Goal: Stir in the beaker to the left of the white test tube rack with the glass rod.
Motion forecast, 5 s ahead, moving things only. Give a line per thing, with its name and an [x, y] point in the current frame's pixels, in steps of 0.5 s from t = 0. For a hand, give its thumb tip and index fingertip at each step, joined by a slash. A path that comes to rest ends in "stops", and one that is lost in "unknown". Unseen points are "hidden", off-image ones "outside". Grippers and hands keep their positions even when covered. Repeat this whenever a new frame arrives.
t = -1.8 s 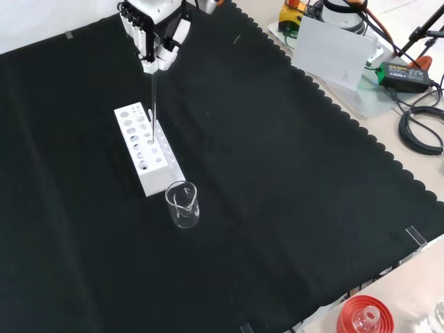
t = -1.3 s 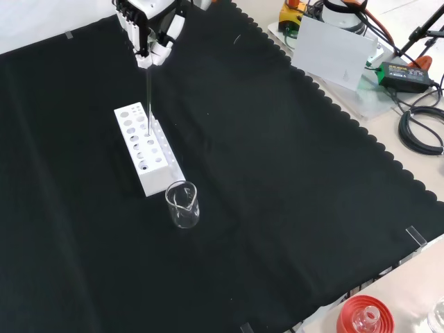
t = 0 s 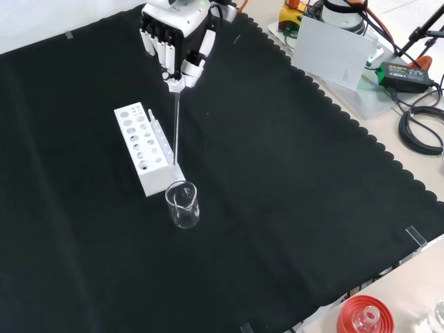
glass stirring rod: [178, 114] [182, 128] [177, 143] [173, 150] [176, 158] [179, 165] [176, 170] [170, 172] [164, 173] [172, 171] [181, 169]
white five-fingered robot hand: [187, 83]/[176, 88] [193, 96]/[181, 102] [187, 112]/[176, 119] [182, 120]/[171, 128] [183, 131]/[173, 138] [185, 142]/[175, 149] [180, 147]/[171, 154] [172, 148]/[164, 155] [164, 149]/[156, 157] [175, 148]/[166, 155] [185, 146]/[175, 153]

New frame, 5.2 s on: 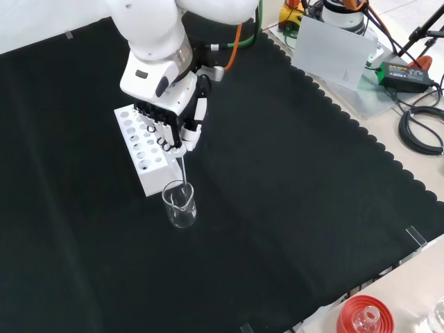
glass stirring rod: [184, 169] [178, 174] [164, 172] [173, 164] [187, 161] [183, 167] [173, 170] [174, 166] [182, 162] [184, 161] [182, 164]
white five-fingered robot hand: [189, 146]/[179, 153] [182, 152]/[173, 159] [167, 147]/[158, 155] [177, 139]/[168, 147] [195, 136]/[185, 143] [189, 144]/[179, 151] [177, 146]/[167, 153] [179, 141]/[169, 149] [187, 137]/[177, 144] [190, 136]/[179, 143] [187, 139]/[177, 146]

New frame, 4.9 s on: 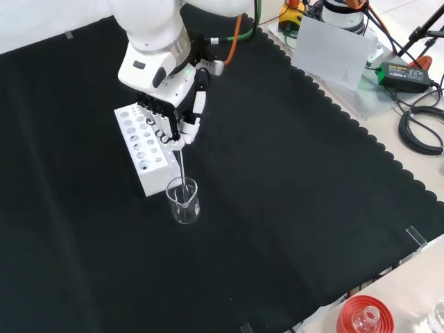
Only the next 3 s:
white five-fingered robot hand: [187, 139]/[178, 146] [186, 142]/[176, 148] [184, 144]/[174, 151] [179, 142]/[169, 148] [183, 139]/[173, 146] [188, 143]/[178, 150] [192, 146]/[182, 153]

